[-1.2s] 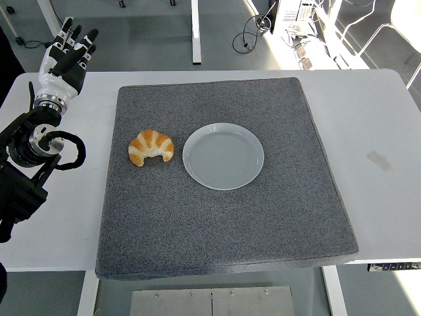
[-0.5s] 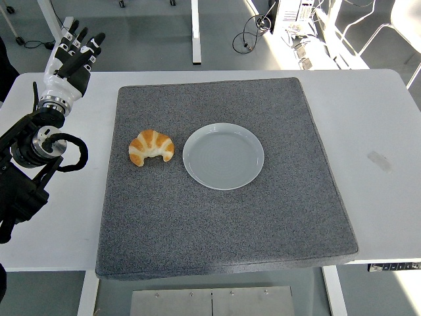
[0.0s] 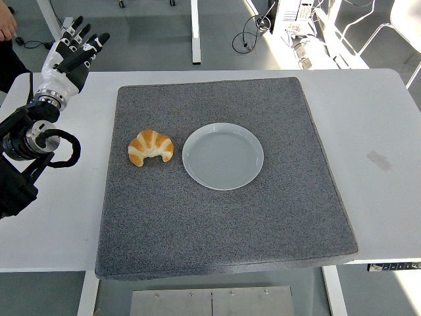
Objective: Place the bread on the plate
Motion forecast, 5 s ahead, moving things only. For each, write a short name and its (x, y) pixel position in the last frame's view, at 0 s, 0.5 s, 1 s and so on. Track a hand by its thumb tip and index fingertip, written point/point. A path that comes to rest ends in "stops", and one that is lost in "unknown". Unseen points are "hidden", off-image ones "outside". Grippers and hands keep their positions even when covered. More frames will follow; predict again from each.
black and white robot hand: (108, 35)/(82, 18) (106, 33)/(83, 10) (109, 34)/(90, 4) (136, 82)/(130, 31) (138, 110)/(143, 59) (140, 134)/(154, 84) (142, 146)/(159, 98) (145, 156)/(163, 110) (148, 160)/(167, 115) (150, 159)/(166, 124) (151, 156)/(164, 134)

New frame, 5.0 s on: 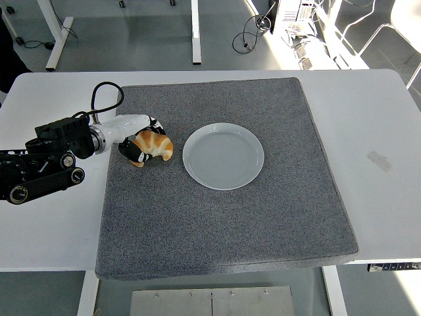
croissant: (151, 147) (149, 140) (162, 104) (212, 111) (224, 131) (218, 148) (217, 153) stops
black and white robot hand: (151, 157)/(164, 134) (150, 148)/(163, 127) (162, 113)/(175, 91) (211, 121)/(227, 99) (224, 140)/(241, 121) (218, 156)/(235, 138) (216, 163)/(234, 139) (216, 165)/(238, 118) (214, 122)/(218, 72) (178, 60)/(158, 20) (135, 24)/(107, 1)

